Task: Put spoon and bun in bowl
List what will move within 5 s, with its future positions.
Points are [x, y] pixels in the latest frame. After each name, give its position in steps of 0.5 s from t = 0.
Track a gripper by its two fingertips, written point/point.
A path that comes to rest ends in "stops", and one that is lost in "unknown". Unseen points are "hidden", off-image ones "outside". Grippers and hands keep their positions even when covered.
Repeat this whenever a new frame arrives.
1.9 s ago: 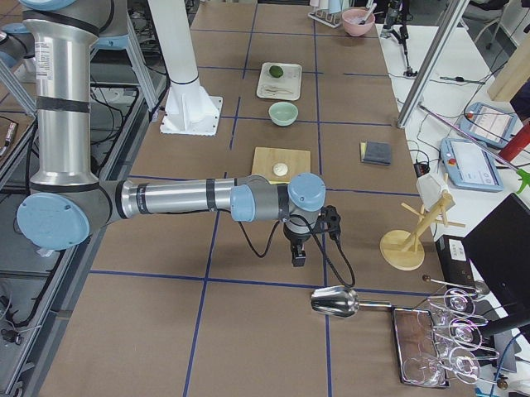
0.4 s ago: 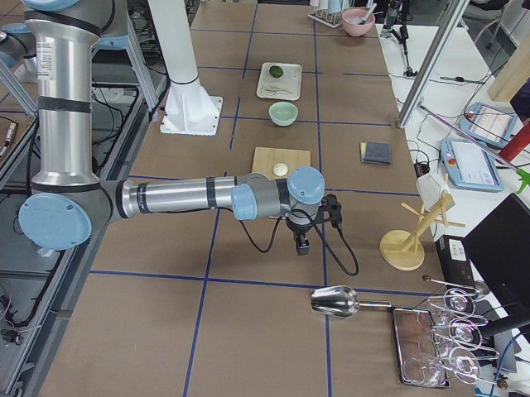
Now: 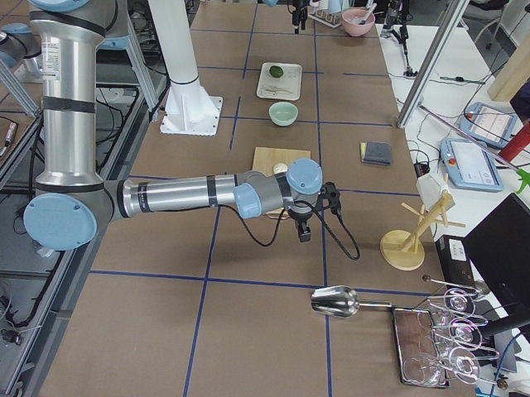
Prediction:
white spoon: [278, 89] [278, 89] [278, 89] [278, 89] [278, 90] [277, 91] [281, 97] [286, 104] [291, 112] stops
robot's left gripper: [303, 31]/[297, 34] [298, 66]/[293, 73] [291, 81]/[286, 89] [288, 85]/[283, 92] [285, 89]/[282, 93] [284, 91]/[283, 92] [287, 88]/[286, 89] [296, 95]/[296, 95] [300, 102]/[300, 103] [304, 92]/[303, 98] [311, 78]/[309, 85]
robot's right gripper: [295, 210]/[302, 236] [293, 212]/[298, 238] [292, 219]/[296, 245] [293, 220]/[297, 246] [294, 219]/[297, 245] [294, 219]/[296, 245] [294, 218]/[296, 244] [294, 217]/[296, 243] [296, 214]/[299, 240] [303, 180]/[304, 203] [292, 150]/[290, 168]

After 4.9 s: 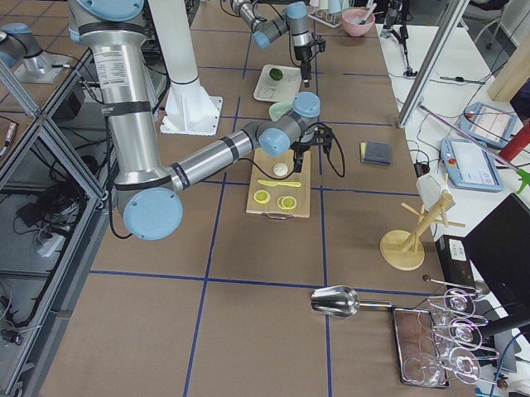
white round bun: [280, 169] [280, 169] [280, 167] [281, 166] [283, 156] [289, 129] [287, 121] [286, 113] stops
robot's left gripper: [310, 79]/[308, 86] [311, 77]/[309, 84] [311, 77]/[309, 84] [311, 77]/[309, 84] [311, 75]/[309, 82] [309, 60]/[306, 65] [312, 50]/[310, 54] [314, 48]/[311, 54] [322, 32]/[317, 40] [329, 3]/[322, 12] outside
robot's right gripper: [295, 150]/[294, 170] [282, 153]/[281, 170] [281, 159]/[280, 174] [281, 163]/[281, 173] [283, 157]/[283, 159] [289, 118]/[288, 121] [287, 101]/[285, 105] [289, 96]/[282, 110] [306, 120]/[300, 137] [317, 168]/[316, 190] [309, 205]/[314, 231]

